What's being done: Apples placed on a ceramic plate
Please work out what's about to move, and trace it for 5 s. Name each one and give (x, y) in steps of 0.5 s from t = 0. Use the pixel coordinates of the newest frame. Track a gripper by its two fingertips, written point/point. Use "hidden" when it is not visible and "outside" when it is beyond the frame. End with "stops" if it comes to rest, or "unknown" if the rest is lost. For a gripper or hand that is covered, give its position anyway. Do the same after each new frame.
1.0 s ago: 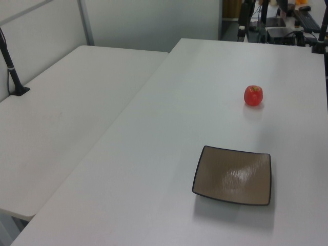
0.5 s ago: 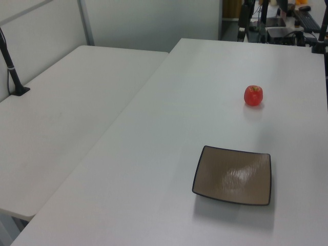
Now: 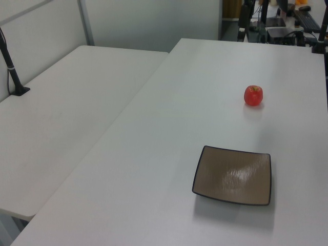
red apple: (253, 96) (253, 96) (253, 96) (253, 96) (253, 96) (253, 96) (253, 96) (253, 96) (253, 96) (252, 87) (251, 72)
gripper: (245, 31)/(241, 39) (245, 34)/(242, 42) (244, 33)/(244, 42) (248, 38)/(252, 47) (249, 55)/(253, 66) (252, 70)/(257, 81) (250, 81)/(256, 93) (251, 87)/(257, 99) (251, 91)/(257, 102) (250, 89)/(256, 99) (251, 63)/(255, 73)

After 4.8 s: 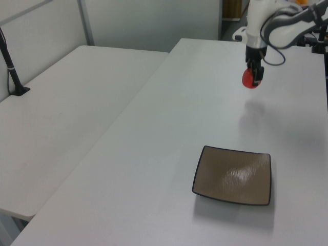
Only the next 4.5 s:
red apple: (252, 78) (250, 64) (247, 70) (239, 116) (226, 160) (224, 175) stops
gripper: (250, 74)/(255, 85) (251, 48)/(256, 56) (245, 63)/(250, 74) (239, 112)/(243, 126) (226, 154)/(227, 170) (223, 170)/(225, 188) (221, 163)/(223, 184) (236, 106)/(234, 125) (258, 44)/(249, 55) (250, 31)/(239, 40)

